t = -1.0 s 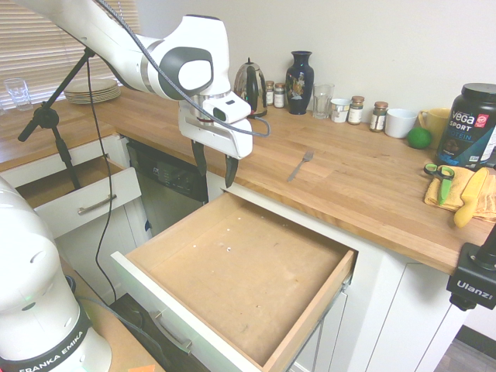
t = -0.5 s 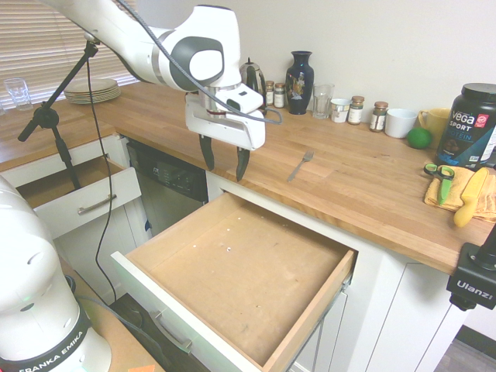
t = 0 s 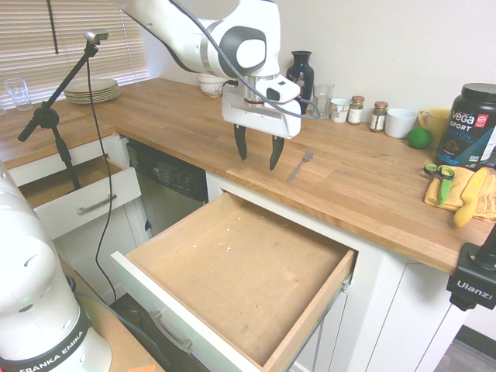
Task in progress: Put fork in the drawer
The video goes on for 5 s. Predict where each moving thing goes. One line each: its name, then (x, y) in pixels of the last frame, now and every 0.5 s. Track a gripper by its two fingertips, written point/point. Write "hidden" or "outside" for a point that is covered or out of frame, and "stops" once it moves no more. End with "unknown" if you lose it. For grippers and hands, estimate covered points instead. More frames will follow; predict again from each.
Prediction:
metal fork: (301, 165) (301, 165) (301, 165) (301, 165) (301, 165) (301, 165) (301, 165) (299, 162) (298, 160) (298, 153) (300, 143)
gripper: (271, 169)/(245, 159) (301, 161)/(275, 153) (313, 167)/(289, 158) (314, 168)/(291, 160) (315, 166)/(291, 158) (317, 165)/(294, 158) (312, 164)/(296, 159) (305, 162)/(299, 160) (301, 160)/(301, 160) (302, 151)/(302, 151) (305, 140)/(305, 140)

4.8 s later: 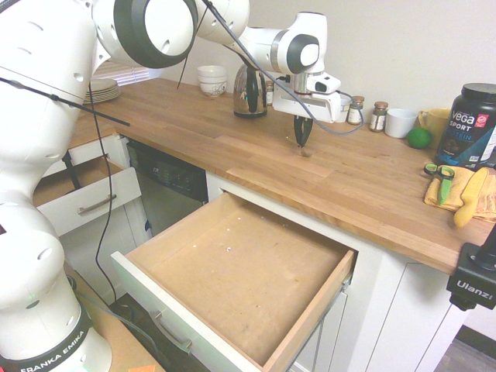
metal fork: (299, 146) (300, 139) (294, 137) (277, 149) (259, 167) (238, 180) (219, 196) (228, 216) (237, 236) (246, 246) (249, 252)
gripper: (303, 143)/(303, 143) (308, 139)/(308, 139) (299, 135)/(299, 135) (281, 148)/(281, 148) (264, 166)/(264, 166) (243, 178)/(243, 178) (226, 195)/(226, 195) (234, 217)/(234, 217) (238, 239)/(238, 239) (259, 244)/(259, 244) (256, 246)/(256, 246)

